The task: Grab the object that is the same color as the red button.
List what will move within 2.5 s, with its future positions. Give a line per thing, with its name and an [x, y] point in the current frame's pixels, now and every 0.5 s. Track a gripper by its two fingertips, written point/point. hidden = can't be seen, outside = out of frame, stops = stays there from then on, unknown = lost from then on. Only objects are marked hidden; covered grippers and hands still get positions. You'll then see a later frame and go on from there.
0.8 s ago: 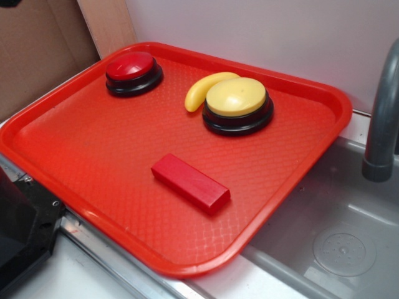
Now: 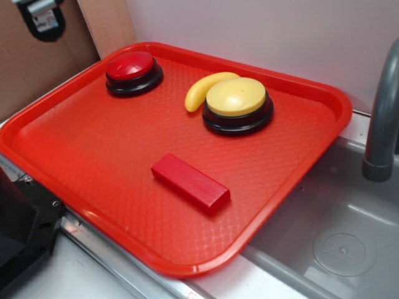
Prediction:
red rectangular block: [190, 184] [190, 184] [190, 184] [175, 158] [151, 116] [131, 82]
black robot gripper: [48, 35]/[54, 22] [97, 105]/[120, 83] [146, 176]/[187, 144] [158, 178]/[199, 144] [146, 135]/[174, 104] [137, 100]/[155, 72]

